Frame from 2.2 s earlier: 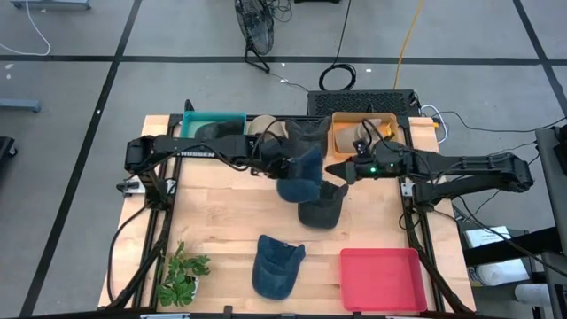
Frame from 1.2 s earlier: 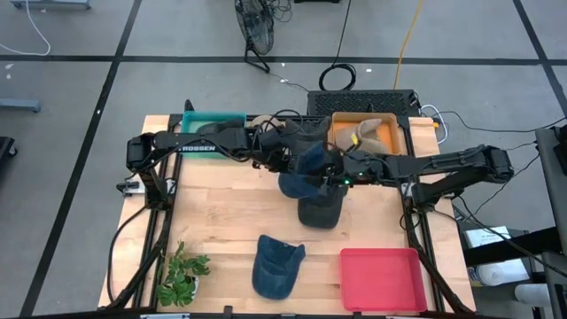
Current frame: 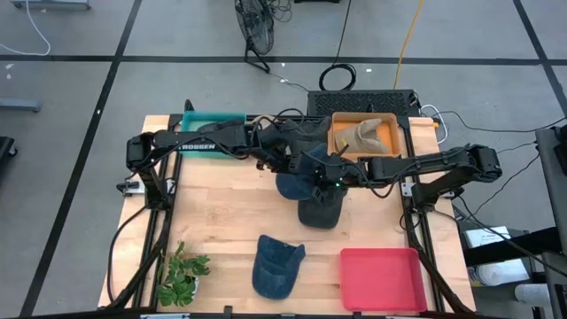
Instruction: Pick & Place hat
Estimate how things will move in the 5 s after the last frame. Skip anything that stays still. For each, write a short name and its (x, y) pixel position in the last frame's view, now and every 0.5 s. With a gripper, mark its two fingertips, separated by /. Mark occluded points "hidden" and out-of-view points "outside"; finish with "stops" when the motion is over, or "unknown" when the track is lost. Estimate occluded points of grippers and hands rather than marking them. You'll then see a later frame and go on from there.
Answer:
blue baseball cap: (300, 175) (315, 180) (337, 199) (357, 222) (372, 237) (387, 251) (388, 251) (384, 247) (374, 247) stops
pink tray: (383, 280) (383, 280) (383, 280) (383, 280) (383, 280) (383, 280) (381, 265) (380, 250) stops
robot's left gripper: (295, 173)/(298, 174) (286, 158)/(292, 159) (268, 146)/(272, 149) (254, 154)/(258, 158) (254, 151)/(259, 155) (258, 156)/(264, 159) (261, 154)/(268, 157) (261, 153)/(268, 157) (262, 158)/(268, 162) stops
robot's right gripper: (305, 178)/(305, 178) (319, 171)/(319, 171) (346, 191)/(346, 191) (357, 223)/(357, 223) (380, 240)/(380, 240) (392, 248)/(392, 248) (389, 256)/(389, 256) (383, 254)/(383, 254) (376, 258)/(378, 255) (369, 253)/(372, 250) (348, 241)/(350, 239)

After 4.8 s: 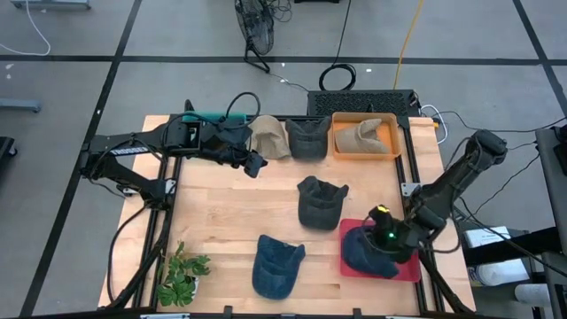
blue baseball cap: (372, 251) (376, 252) (380, 253) (384, 254) (383, 254) (383, 255) (383, 255) (383, 255) (383, 255) (383, 262) (385, 273)
pink tray: (379, 250) (379, 250) (380, 251) (380, 252) (380, 252) (379, 253) (378, 253) (378, 253) (378, 253) (379, 260) (382, 272)
robot's right gripper: (358, 240)/(361, 239) (350, 242)/(353, 242) (368, 249)/(370, 249) (374, 243)/(375, 243) (348, 205)/(348, 205) (354, 209)/(354, 209) (369, 227)/(369, 227) (368, 218)/(368, 217) (371, 222)/(371, 222) (373, 230)/(373, 230) (373, 242)/(373, 242)

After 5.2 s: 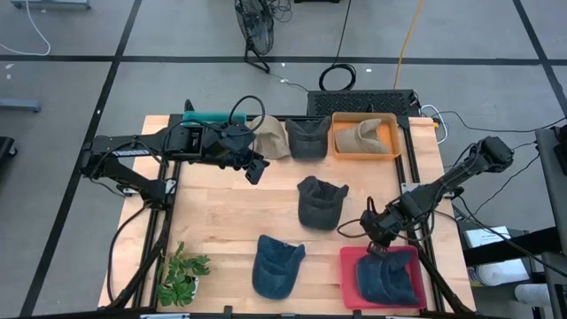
robot's left gripper: (264, 157)/(270, 163) (264, 159)/(270, 165) (265, 160)/(270, 165) (265, 162)/(271, 167) (265, 163)/(271, 169) (275, 156)/(279, 163) (274, 155)/(278, 162) (277, 154)/(280, 163) (274, 179)/(275, 189) (275, 216)/(274, 226) (281, 198)/(281, 209)
robot's right gripper: (376, 247)/(376, 247) (374, 250)/(374, 250) (341, 197)/(341, 197) (335, 172)/(335, 172) (336, 195)/(336, 195) (314, 127)/(314, 127) (313, 108)/(314, 108) (356, 144)/(356, 144) (338, 194)/(338, 194) (335, 199)/(335, 199) (331, 200)/(331, 200)

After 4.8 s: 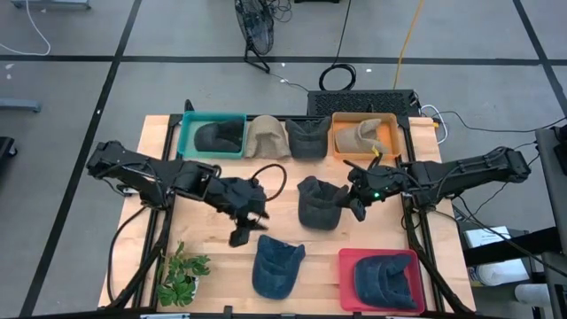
dark gray baseball cap: (322, 203) (322, 203) (322, 203) (322, 203) (322, 203) (317, 200) (297, 194) (266, 198) (257, 197) (248, 197) (248, 197)
robot's left gripper: (270, 218)/(268, 229) (299, 197)/(299, 207) (320, 195)/(320, 205) (322, 200)/(321, 210) (319, 201)/(319, 210) (317, 203)/(317, 206) (299, 197)/(299, 197) (262, 198)/(261, 199) (236, 194)/(235, 196) (235, 181)/(234, 186) (246, 172)/(250, 174)
robot's right gripper: (335, 204)/(335, 204) (336, 196)/(336, 196) (342, 179)/(342, 179) (341, 182)/(341, 182) (341, 183)/(341, 183) (336, 189)/(336, 189) (336, 190)/(336, 190) (334, 188)/(334, 188) (329, 189)/(329, 189) (329, 187)/(329, 187) (330, 178)/(330, 176)

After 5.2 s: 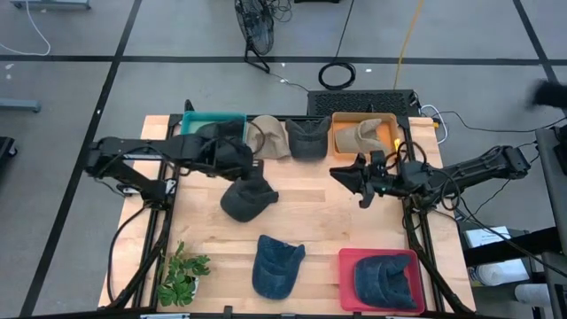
dark gray baseball cap: (248, 197) (248, 197) (248, 197) (247, 196) (246, 195) (243, 194) (235, 178) (221, 145) (211, 129) stops
robot's left gripper: (248, 172)/(253, 172) (247, 186)/(260, 183) (238, 199)/(250, 193) (241, 200)/(250, 195) (239, 197)/(245, 194) (237, 200)/(237, 200) (228, 177)/(229, 177) (213, 145)/(214, 145) (201, 126)/(201, 126) stops
robot's right gripper: (331, 173)/(331, 170) (331, 194)/(330, 192) (332, 203)/(331, 201) (332, 207)/(331, 205) (333, 209)/(332, 207) (332, 209)/(332, 207) (333, 212)/(333, 210) (333, 192)/(332, 190) (335, 171)/(334, 170) (333, 164)/(332, 162) (333, 164)/(332, 162)

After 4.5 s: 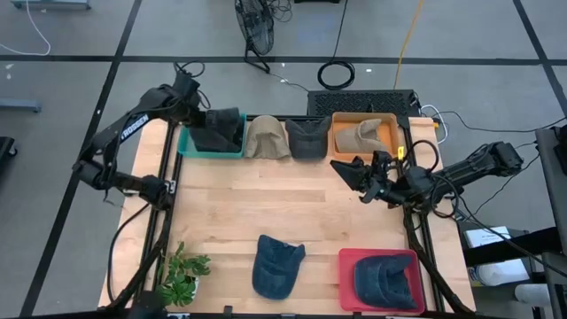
robot's left gripper: (207, 125)/(207, 125) (205, 125)/(205, 125) (205, 124)/(205, 124) (203, 126)/(204, 126) (200, 127)/(206, 126) (212, 137)/(220, 137) (215, 148)/(220, 150) (208, 150)/(212, 151) (211, 145)/(215, 147) (213, 145)/(217, 146) (208, 150)/(212, 152)

